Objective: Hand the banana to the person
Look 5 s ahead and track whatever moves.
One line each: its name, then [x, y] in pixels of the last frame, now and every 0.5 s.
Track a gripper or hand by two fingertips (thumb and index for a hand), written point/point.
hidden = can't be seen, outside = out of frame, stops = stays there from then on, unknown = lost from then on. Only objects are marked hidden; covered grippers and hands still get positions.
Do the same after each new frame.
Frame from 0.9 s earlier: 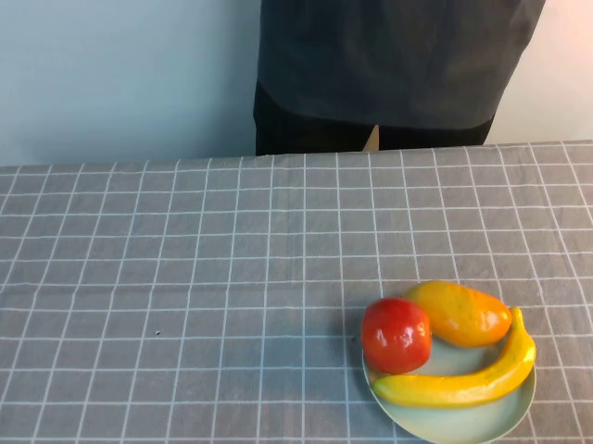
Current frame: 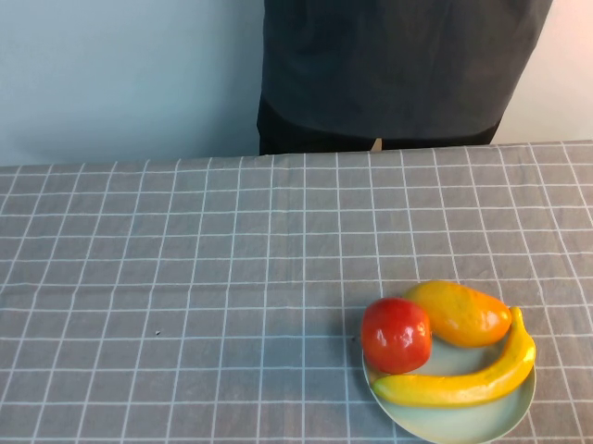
black robot gripper: outside outside outside outside outside outside [480, 425]/[471, 353] [473, 421]/[466, 355] [463, 414]/[458, 359] [460, 411]/[458, 374] [465, 402]/[463, 364]

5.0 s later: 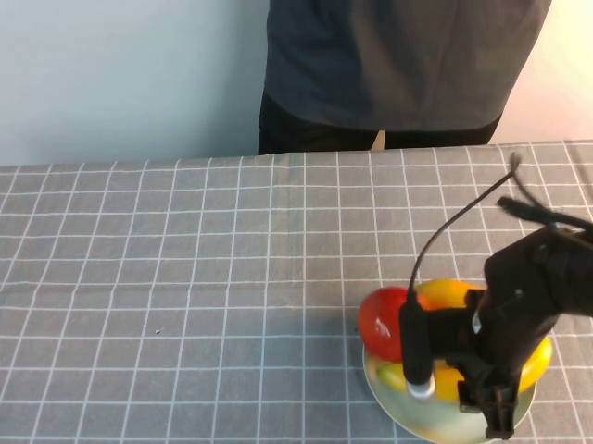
yellow banana: [478, 376] [516, 309] [559, 155] [391, 103] [310, 137] [302, 147] [303, 147] [296, 135] [297, 128] stops
red apple: [393, 324] [436, 378] [497, 388] [481, 385] [484, 386] [480, 385] [474, 384] [470, 383] [471, 379] stops
black robot gripper: [465, 402]/[463, 364] [508, 342]/[520, 302] [537, 195]/[562, 154] [364, 138]/[375, 95] [284, 170]/[289, 128] [334, 146]/[333, 87] [469, 134]/[485, 47] outside outside outside outside
person's hand: outside outside [196, 143]/[240, 216] [230, 169]/[298, 240] [232, 154]/[284, 228] [207, 142]/[275, 228] [247, 149]/[269, 209] [278, 147]/[262, 189] [277, 142]/[262, 181] [262, 140]/[265, 178] [248, 138]/[263, 176]

